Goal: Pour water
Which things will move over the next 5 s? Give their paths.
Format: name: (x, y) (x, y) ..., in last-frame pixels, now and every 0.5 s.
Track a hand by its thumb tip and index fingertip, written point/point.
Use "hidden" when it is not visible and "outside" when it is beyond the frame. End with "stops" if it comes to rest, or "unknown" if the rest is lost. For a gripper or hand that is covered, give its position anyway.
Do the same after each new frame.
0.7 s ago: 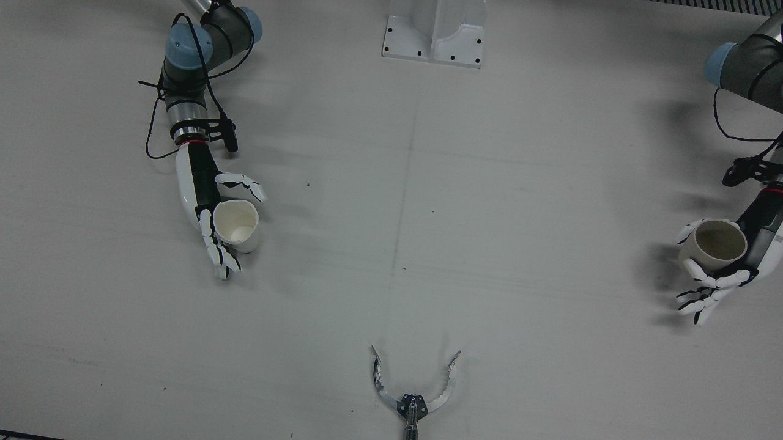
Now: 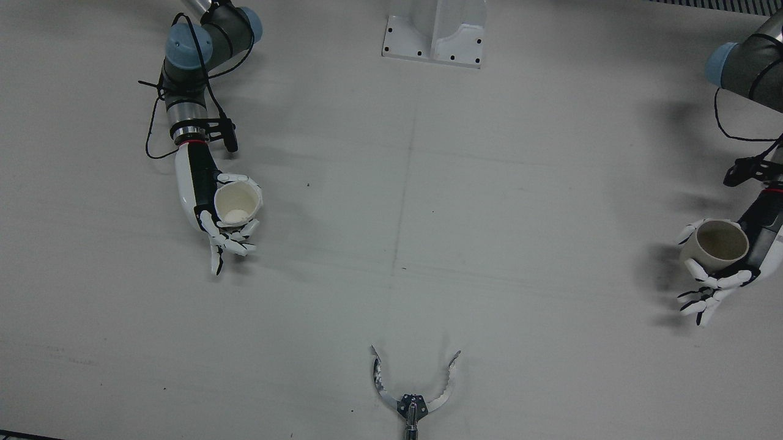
white paper cup: (237, 204) (205, 191) (210, 173) (224, 155) (238, 136) (278, 102) (320, 67) (269, 87) (216, 108) (159, 130) (77, 166)
beige cup: (714, 247) (704, 240) (617, 211) (510, 178) (403, 144) (376, 127) (358, 113) (394, 143) (432, 174) (478, 207) (607, 255)
left robot hand: (259, 203)/(253, 249) (232, 200)/(223, 254) (238, 187)/(229, 239) (253, 172)/(245, 219) (268, 157)/(261, 199) (299, 117)/(306, 162) (332, 74)/(354, 124) (287, 94)/(291, 149) (240, 115)/(225, 176) (189, 138)/(159, 202) (106, 182)/(98, 218)
right robot hand: (678, 242)/(688, 262) (667, 236)/(675, 255) (592, 204)/(588, 225) (500, 166)/(481, 189) (409, 128)/(375, 153) (384, 114)/(351, 140) (366, 102)/(336, 130) (402, 130)/(370, 158) (439, 158)/(405, 186) (481, 190)/(450, 217) (576, 247)/(578, 268)

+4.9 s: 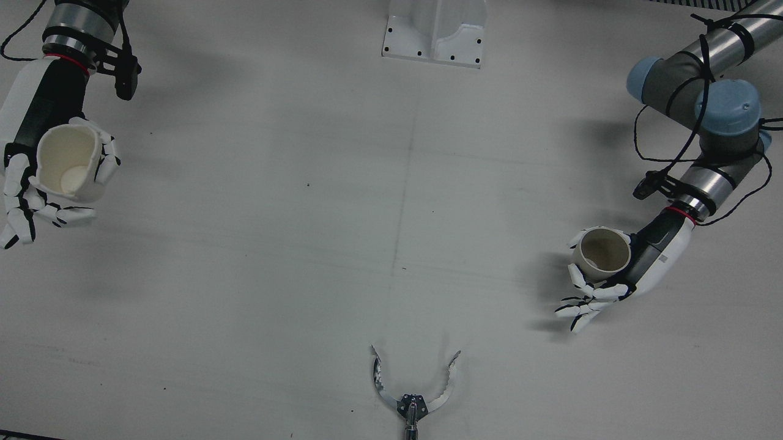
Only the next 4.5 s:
white paper cup: (72, 163) (110, 188) (146, 211) (158, 210) (172, 217) (187, 230) (202, 242) (198, 248) (188, 252) (179, 255)
beige cup: (601, 254) (653, 262) (703, 270) (708, 268) (715, 269) (724, 271) (733, 273) (732, 278) (727, 283) (723, 287)
left robot hand: (102, 180)/(94, 215) (138, 199)/(124, 241) (173, 216)/(153, 264) (182, 216)/(172, 254) (190, 206)/(168, 249) (199, 189)/(152, 248) (208, 172)/(135, 246) (203, 160)/(118, 238) (194, 149)/(100, 226) (185, 139)/(84, 216)
right robot hand: (570, 246)/(571, 266) (618, 255)/(623, 277) (663, 263)/(672, 286) (668, 261)/(677, 284) (674, 262)/(685, 285) (682, 264)/(694, 288) (690, 267)/(703, 290) (701, 257)/(714, 311) (712, 244)/(726, 337) (722, 231)/(736, 362)

